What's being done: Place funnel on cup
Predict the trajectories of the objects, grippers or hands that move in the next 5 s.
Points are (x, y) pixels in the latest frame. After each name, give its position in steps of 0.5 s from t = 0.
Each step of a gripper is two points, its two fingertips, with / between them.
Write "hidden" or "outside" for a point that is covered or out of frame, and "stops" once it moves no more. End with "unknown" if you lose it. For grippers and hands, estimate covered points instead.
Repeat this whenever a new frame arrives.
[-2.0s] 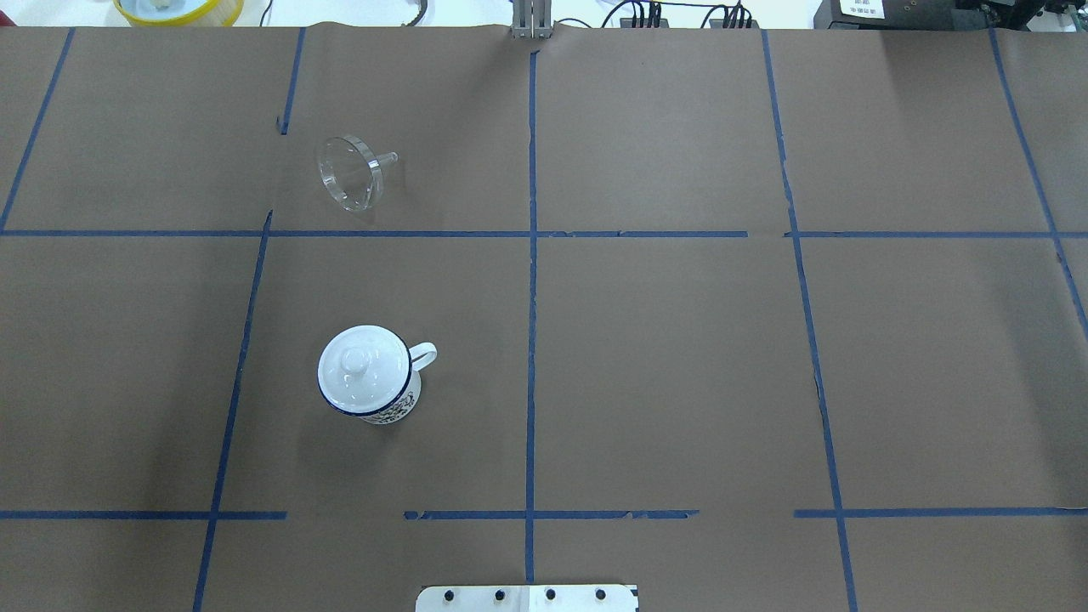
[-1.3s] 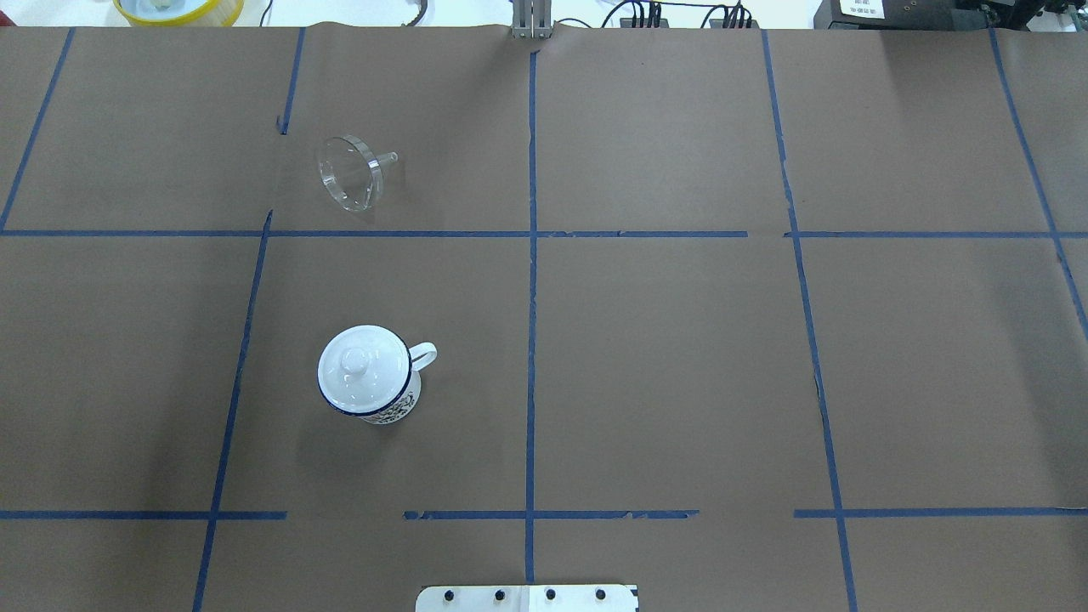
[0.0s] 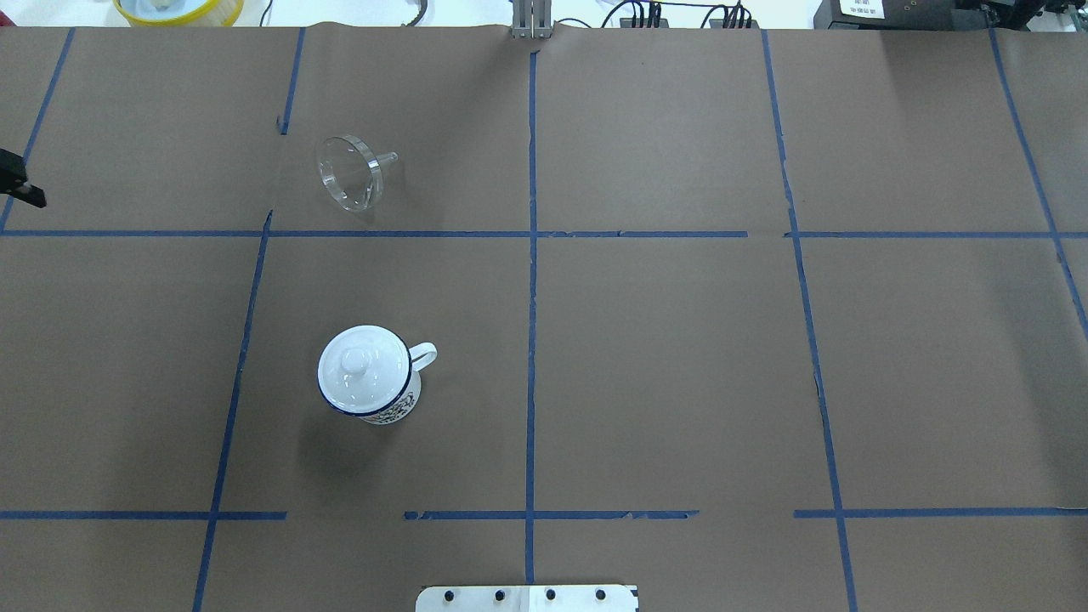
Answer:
white round lid: (362, 369) (362, 369) (362, 369) (362, 369) (362, 369) (362, 369) (362, 369) (350, 353) (311, 298) (262, 308) (246, 349)
robot's left gripper: outside/(45, 204) (172, 271)/(240, 231) (289, 322)/(353, 279) (321, 366)/(383, 322) (320, 374)/(379, 333) (330, 386)/(385, 349) (343, 382)/(380, 356) (343, 370)/(367, 353) (299, 303)/(324, 284) (229, 318)/(255, 302) (226, 353)/(250, 339)

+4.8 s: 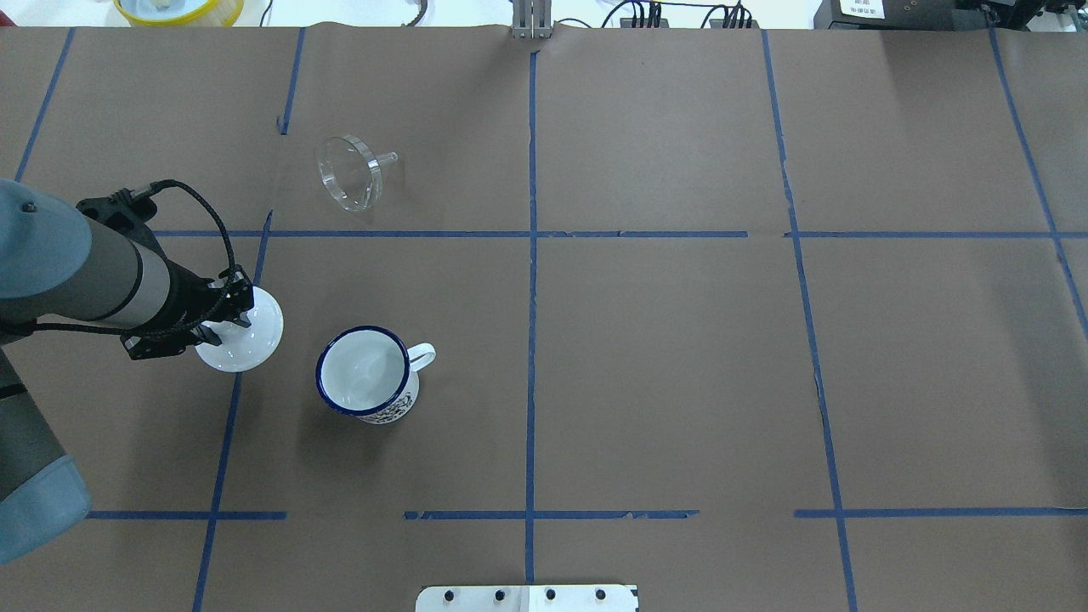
white round lid: (238, 328) (258, 380) (269, 415) (272, 427) stops
robot's left gripper: (220, 338)/(244, 322) (242, 390)/(266, 376) (254, 429)/(278, 414) (237, 443)/(281, 416) (209, 430)/(274, 389) (226, 323)/(281, 276) (258, 231)/(293, 174) (294, 175)/(309, 118) (328, 174)/(341, 117) (343, 171)/(353, 123) (343, 162)/(351, 125)

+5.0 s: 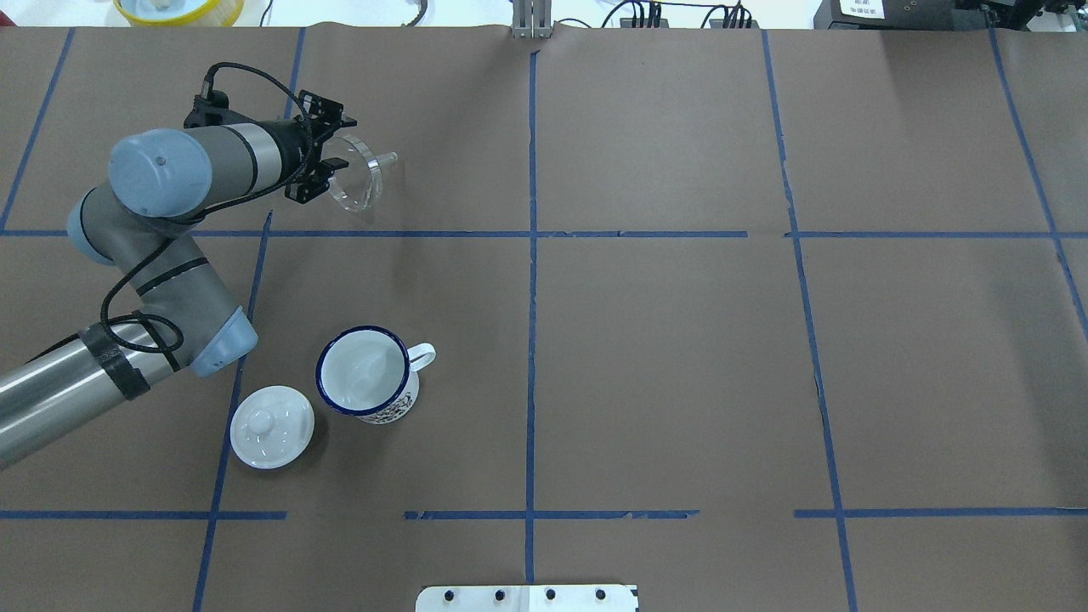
clear glass funnel: (354, 172) (354, 172) (354, 172) (354, 156) (351, 146) (342, 186) (339, 272) (347, 327) (355, 357) (359, 366) (359, 368)
robot's left gripper: (343, 162)/(351, 124) (344, 158)/(350, 130) (348, 150)/(351, 134) (354, 134)/(355, 132) (352, 104)/(352, 102) (347, 136)/(348, 133) (356, 229)/(357, 226) (363, 294)/(364, 292) (370, 315)/(371, 313) (380, 335)/(382, 333) (381, 337)/(383, 335)

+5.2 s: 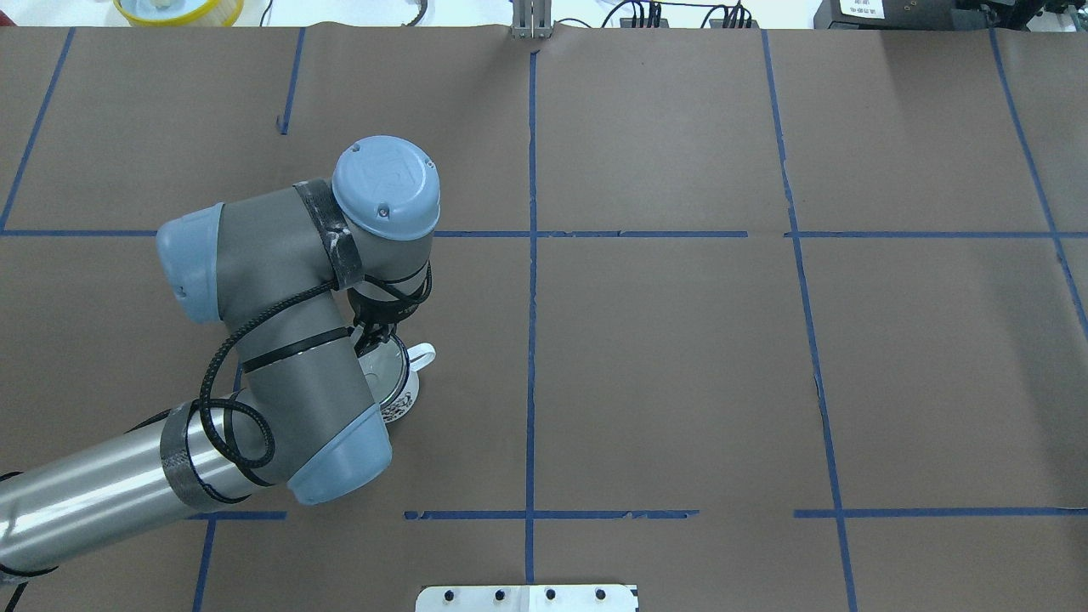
robot's left gripper: (381, 338)/(385, 333) (363, 349)/(401, 312) (273, 288)/(348, 255) (131, 209)/(213, 197) outside outside outside outside outside outside outside

